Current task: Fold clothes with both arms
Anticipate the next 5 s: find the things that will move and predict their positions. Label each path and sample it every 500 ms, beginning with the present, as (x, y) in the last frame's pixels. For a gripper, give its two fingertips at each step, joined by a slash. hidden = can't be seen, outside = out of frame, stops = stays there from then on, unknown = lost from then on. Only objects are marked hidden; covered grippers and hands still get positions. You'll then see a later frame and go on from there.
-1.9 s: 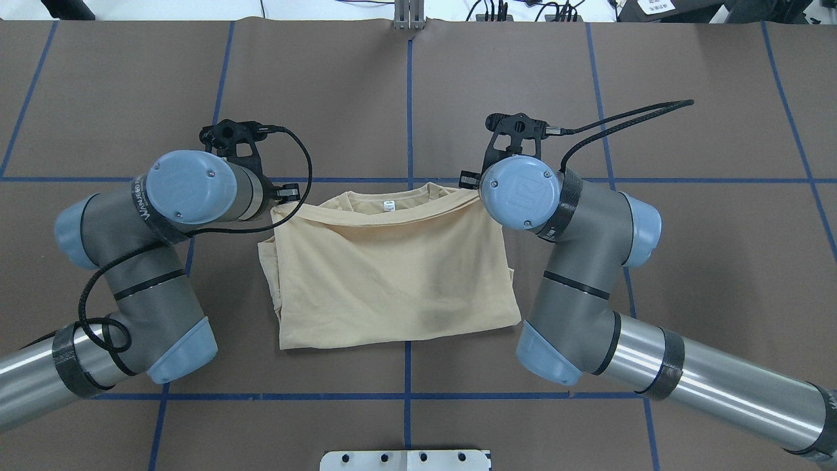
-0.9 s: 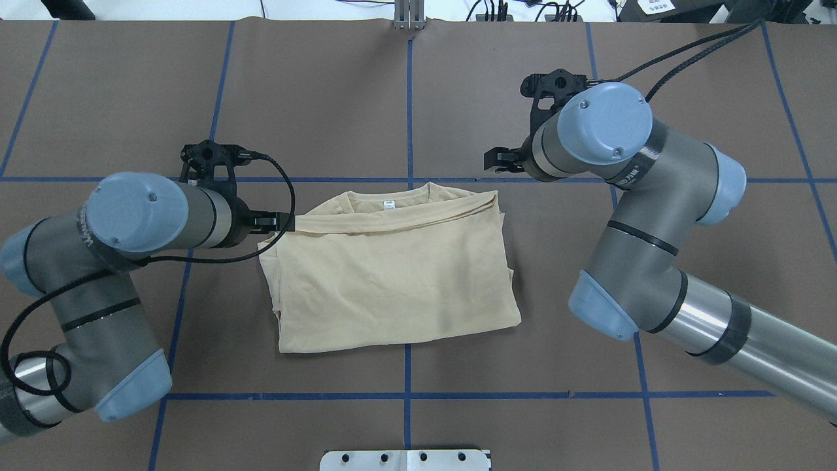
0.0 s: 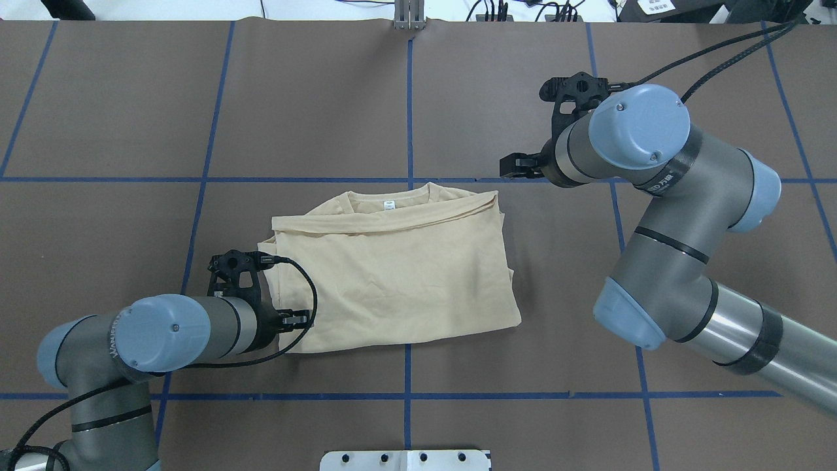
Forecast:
cream T-shirt: (391, 271) (391, 271) (391, 271) (389, 269) (376, 260) (350, 240) (321, 194) (311, 177) stops
robot's left gripper: (279, 319)/(310, 317) (285, 327)/(309, 325) (285, 328)/(306, 327) (289, 330)/(290, 330) (259, 280)/(260, 280) (248, 172)/(248, 172) (266, 88)/(266, 88) (232, 72)/(255, 80) (207, 79)/(250, 94) stops
robot's right gripper: (512, 173)/(564, 173) (511, 173)/(563, 173) (511, 173)/(563, 173) (511, 174)/(563, 173) (510, 175)/(562, 175) (508, 177)/(560, 177) (505, 179)/(557, 179) (472, 177)/(523, 181) (391, 175)/(436, 190) (379, 197)/(408, 207) (370, 206)/(393, 214)

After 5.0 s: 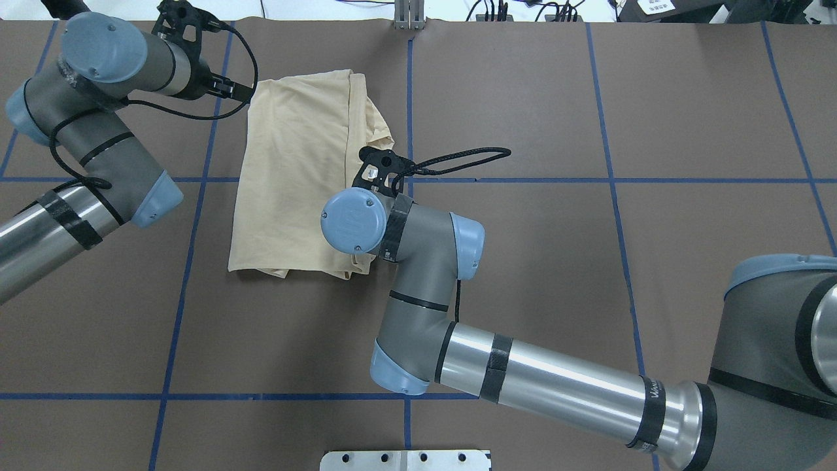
cream T-shirt: (311, 177) (311, 177) (314, 178) (338, 193) (357, 211) (375, 229) (383, 237) stops
robot's right gripper: (370, 207)/(393, 214) (371, 214)/(389, 220) (385, 218)/(386, 218) (434, 242)/(435, 242) (462, 286)/(462, 286) (452, 279)/(477, 282) (412, 238)/(462, 244) (404, 217)/(449, 219) (414, 222)/(459, 221) (424, 221)/(468, 218) (469, 212)/(512, 203)

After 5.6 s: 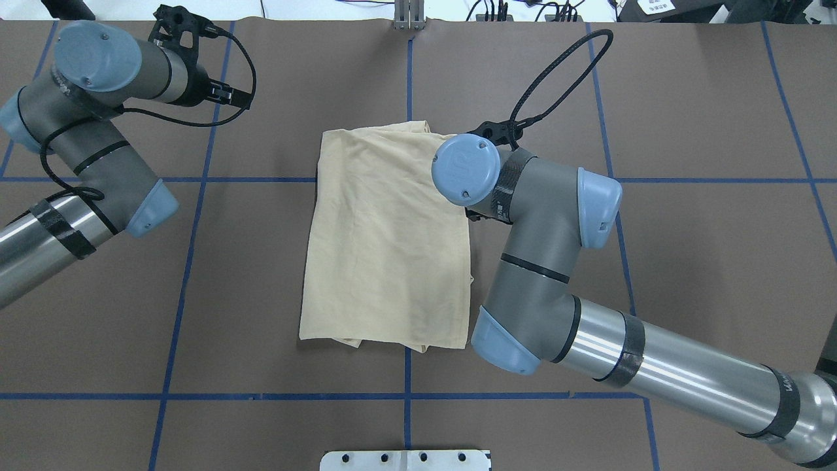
robot's left gripper: (203, 87)/(247, 101) (207, 97)/(251, 109) (226, 194)/(270, 200) (259, 280)/(302, 280) (286, 310)/(315, 309) (292, 322)/(318, 322) (298, 326)/(320, 326) (300, 327)/(319, 327) (301, 330)/(320, 330) (305, 334)/(321, 334) (314, 337)/(315, 337)
robot's right gripper: (500, 215)/(549, 204) (467, 224)/(523, 219) (462, 248)/(516, 249) (460, 260)/(513, 262) stops

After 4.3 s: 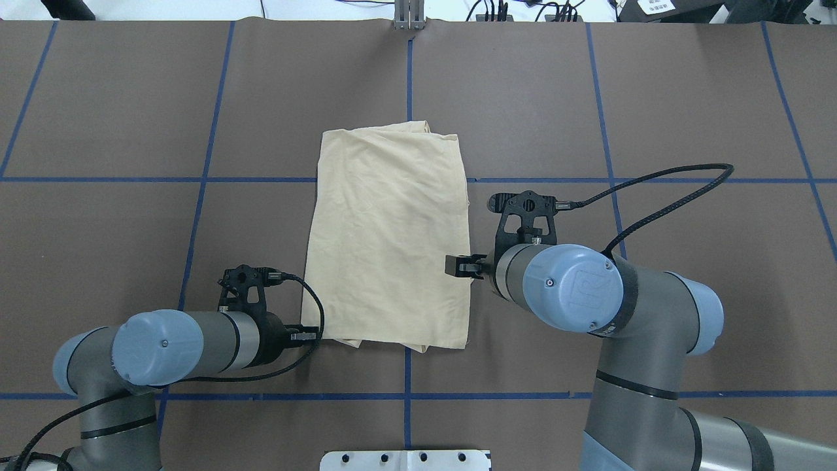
robot's left gripper: (304, 333)/(321, 333) (313, 337)/(315, 337) (317, 338)/(318, 338) (317, 338)/(318, 338) (320, 337)/(321, 337) (319, 336)/(320, 336) (319, 337)/(320, 337) (320, 337)/(321, 337) stops
robot's right gripper: (460, 263)/(512, 265) (460, 264)/(512, 266) (450, 266)/(501, 273) (428, 281)/(473, 299) (417, 294)/(460, 312) (415, 301)/(454, 317) (416, 303)/(453, 318) (418, 303)/(450, 316) (431, 306)/(441, 310) (437, 308)/(438, 308) (440, 307)/(440, 308)

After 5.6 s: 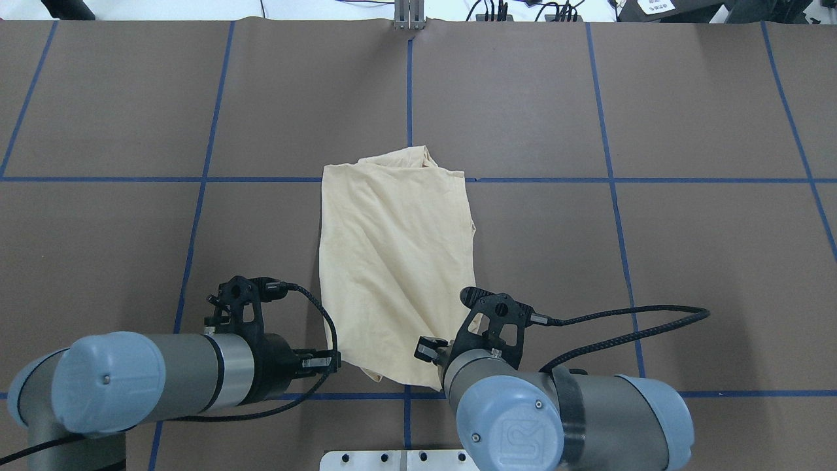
cream T-shirt: (398, 268) (394, 303) (392, 306) (392, 306) (392, 306) (392, 306) (392, 307) (392, 307) (391, 296) (389, 274) (386, 262)
robot's left gripper: (337, 358)/(338, 358) (338, 404)/(339, 404) (337, 406)/(339, 406) (337, 406)/(338, 406) (336, 406)/(338, 406) (336, 406)/(338, 406) (338, 406)/(339, 406) (341, 405)/(342, 405) (341, 331)/(342, 330) (318, 233)/(320, 233) (307, 190)/(309, 190)
robot's right gripper: (451, 346)/(452, 346) (461, 366)/(462, 366) (460, 355)/(469, 357) (440, 348)/(483, 355) (447, 352)/(482, 357) (458, 353)/(471, 355) (464, 347)/(465, 347) (471, 345)/(472, 345) (462, 295)/(463, 295) (454, 241)/(454, 241) (441, 217)/(442, 217)

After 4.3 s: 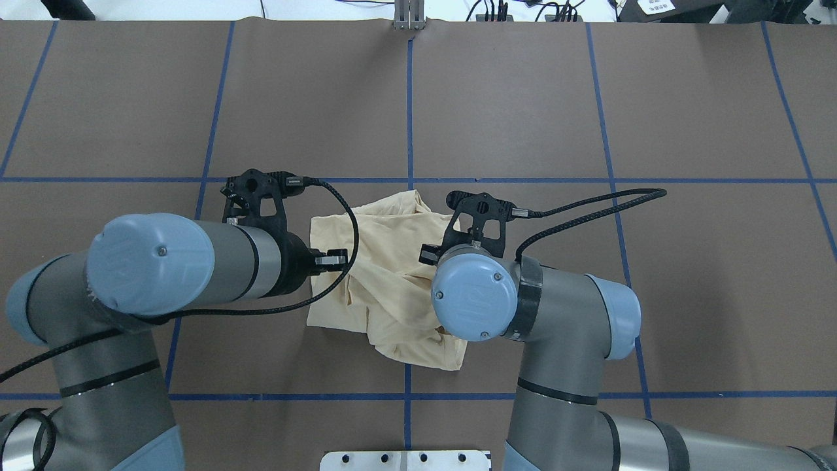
cream T-shirt: (390, 277) (387, 266) (384, 255) (384, 250) (384, 250) (385, 250) (385, 250) (385, 250) (383, 248) (381, 242) (392, 222)
robot's left gripper: (331, 261)/(332, 261) (307, 194)/(309, 194) (290, 174)/(313, 177) (246, 152)/(291, 164) (240, 149)/(286, 161) stops
robot's right gripper: (459, 255)/(460, 255) (442, 221)/(442, 221) (428, 198)/(450, 202) (387, 204)/(438, 213) (388, 267)/(436, 273) (389, 289)/(429, 294) (391, 312)/(428, 315) (395, 310)/(423, 312) (406, 267)/(419, 268) (427, 186)/(427, 186) (421, 140)/(425, 140)

